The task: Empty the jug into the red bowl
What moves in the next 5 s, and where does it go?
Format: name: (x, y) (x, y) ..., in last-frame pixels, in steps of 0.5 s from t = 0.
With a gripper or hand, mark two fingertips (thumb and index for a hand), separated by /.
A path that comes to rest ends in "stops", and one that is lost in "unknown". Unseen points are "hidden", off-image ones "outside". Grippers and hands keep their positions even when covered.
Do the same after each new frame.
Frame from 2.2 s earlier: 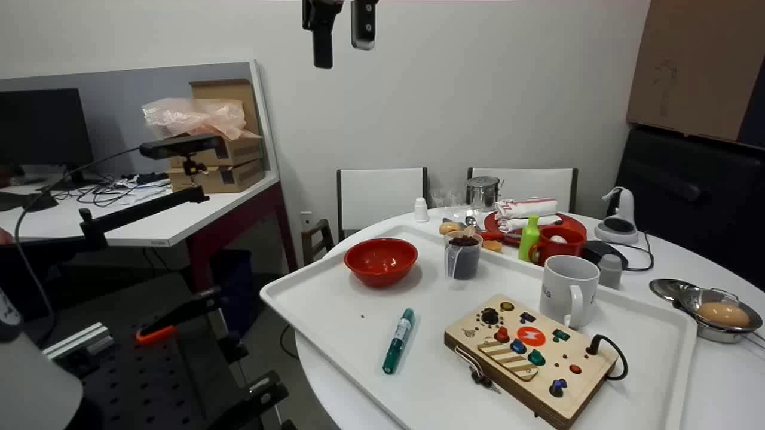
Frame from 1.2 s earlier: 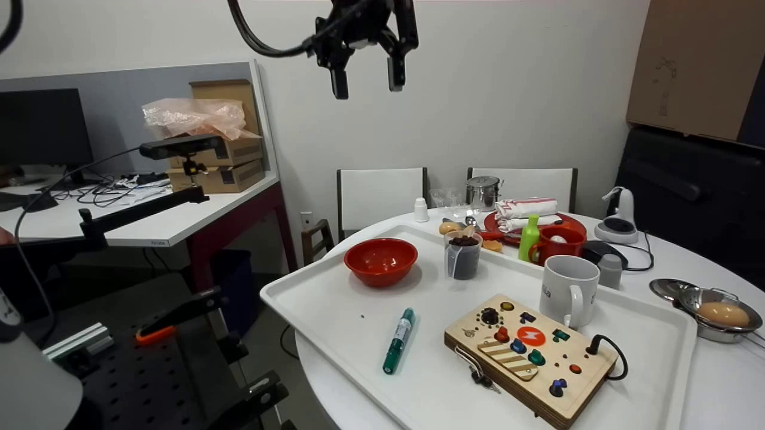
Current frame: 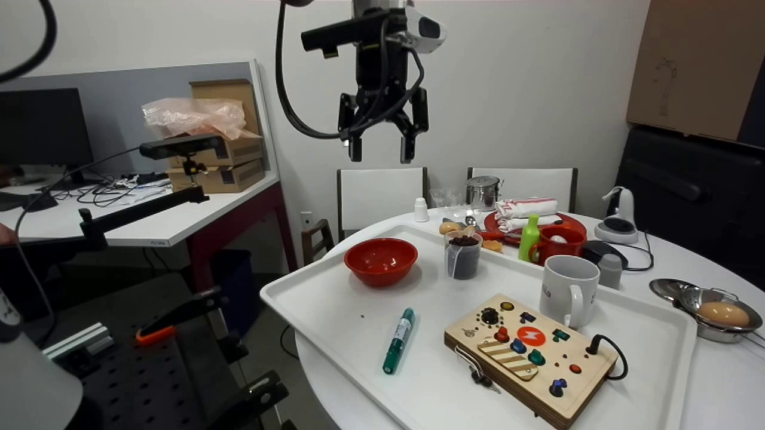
gripper: (407, 164)/(361, 163) (418, 200)/(376, 196) (425, 213)/(383, 208) (426, 215)/(384, 210) (444, 229)/(404, 225) (479, 236)/(437, 232) (475, 250)/(433, 244) (476, 252)/(435, 246) (471, 256)/(441, 252) (462, 258)/(450, 256) (462, 256)/(450, 254)

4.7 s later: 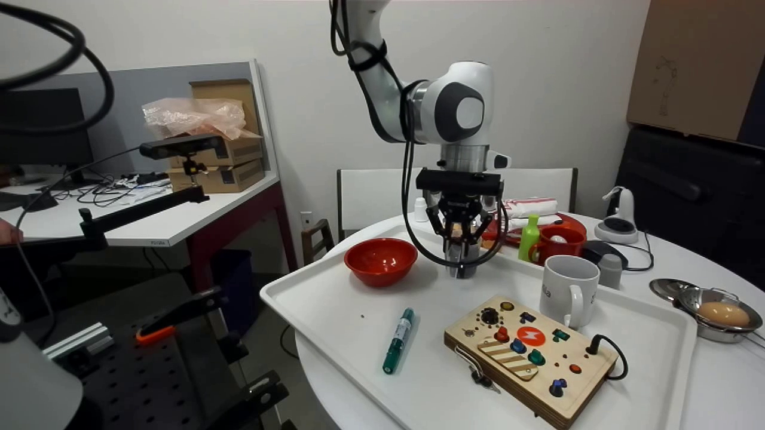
clear plastic measuring jug: (461, 254) (458, 245) (447, 226) (436, 206) (430, 197) (433, 199) (454, 192) (438, 190) (420, 195) (403, 202) (386, 209)
dark coffee beans: (461, 258) (458, 250) (447, 232) (436, 213) (430, 204) (434, 206) (454, 199) (438, 196) (420, 201) (402, 208) (385, 215)
gripper: (463, 258)/(450, 256) (460, 248)/(448, 247) (458, 210)/(445, 210) (448, 197)/(434, 199) (442, 193)/(429, 194) (444, 194)/(431, 196) (469, 179)/(457, 185) (451, 169)/(439, 175) (446, 170)/(435, 177) (420, 179)/(410, 186) (395, 191)/(385, 198)

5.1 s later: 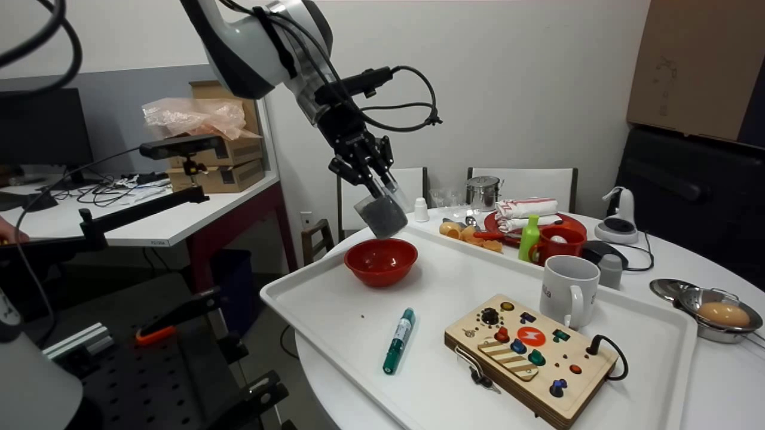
clear plastic measuring jug: (384, 210) (387, 206) (381, 200) (386, 212) (392, 217) (395, 220) (396, 219) (397, 218) (401, 217) (405, 219) (409, 218)
dark coffee beans: (382, 216) (387, 212) (381, 207) (386, 218) (392, 223) (396, 226) (397, 226) (398, 227) (402, 224) (408, 226) (410, 225)
gripper: (396, 191)/(386, 197) (398, 181)/(389, 187) (390, 174)/(381, 180) (397, 189)/(388, 194) (401, 192)/(393, 198) (403, 201)/(394, 207) (401, 205)/(393, 210) (402, 194)/(394, 199) (404, 191)/(397, 197) (408, 194)/(401, 200) (410, 195)/(404, 201)

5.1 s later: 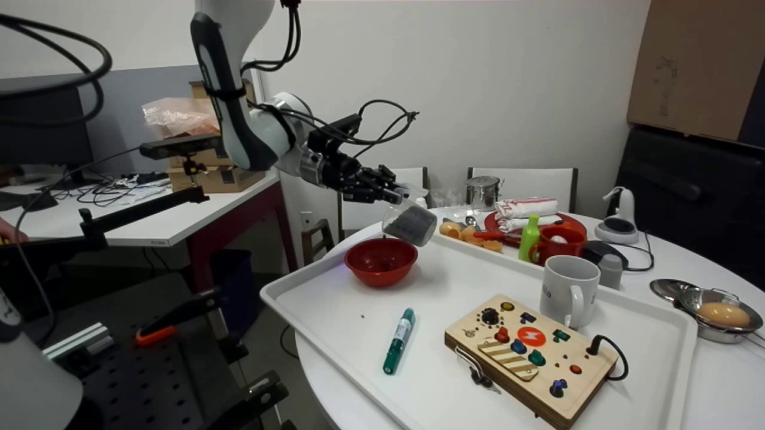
clear plastic measuring jug: (410, 217) (401, 213) (402, 219) (404, 227) (407, 230) (413, 226) (412, 225) (409, 227) (403, 235) (399, 230) (396, 219)
dark coffee beans: (411, 225) (402, 222) (403, 229) (404, 237) (406, 240) (412, 238) (412, 237) (409, 239) (403, 245) (400, 241) (398, 233)
human hand: (19, 231)/(26, 239) (18, 231)/(25, 239) (20, 225)/(23, 237) (22, 220)/(21, 235) stops
gripper: (409, 193)/(403, 199) (399, 188)/(392, 194) (397, 197)/(391, 203) (400, 203)/(394, 209) (404, 206)/(398, 213) (411, 203)/(405, 210) (408, 201)/(403, 208) (404, 203)/(399, 210) (400, 209)/(393, 216) (394, 204)/(387, 211) (390, 193)/(384, 200)

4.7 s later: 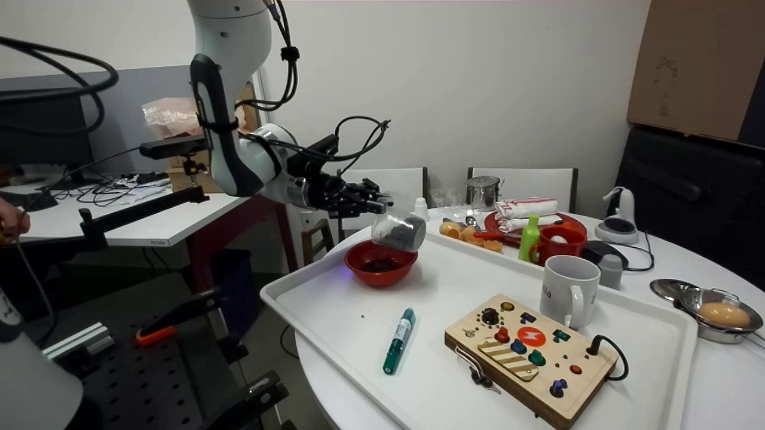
clear plastic measuring jug: (398, 227) (396, 216) (394, 209) (401, 202) (402, 202) (403, 203) (404, 203) (403, 200) (403, 198) stops
gripper: (393, 200)/(386, 207) (388, 189)/(382, 196) (387, 184)/(381, 191) (391, 177)/(386, 184) (392, 176)/(387, 182) (392, 176)/(387, 183) (392, 177)/(388, 184) (391, 176)/(386, 182) (389, 171)/(385, 178) stops

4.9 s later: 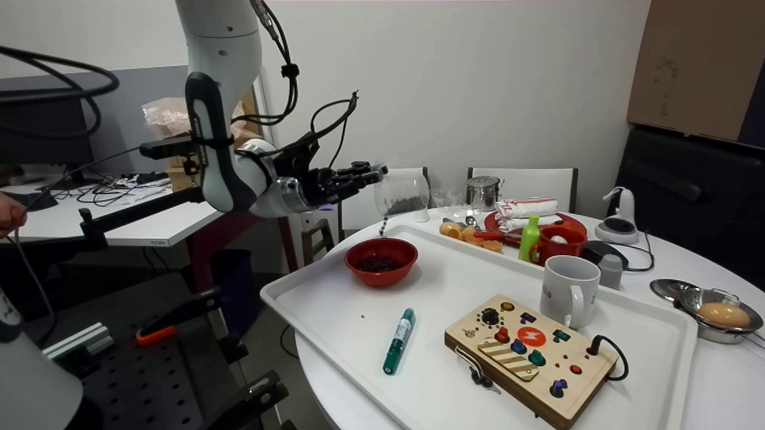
clear plastic measuring jug: (402, 193) (401, 191) (400, 187) (398, 183) (395, 180) (392, 175) (392, 174) (390, 167) (390, 161) stops
dark coffee beans: (388, 242) (384, 252) (381, 259) stops
gripper: (386, 167)/(382, 175) (384, 166)/(381, 173) (384, 162)/(380, 169) (381, 158)/(377, 165) (379, 156)/(375, 163) (375, 153)/(371, 160) (373, 150)/(370, 157) (371, 144)/(367, 151) (369, 141)/(366, 147) (370, 134)/(367, 141) (372, 128)/(370, 134)

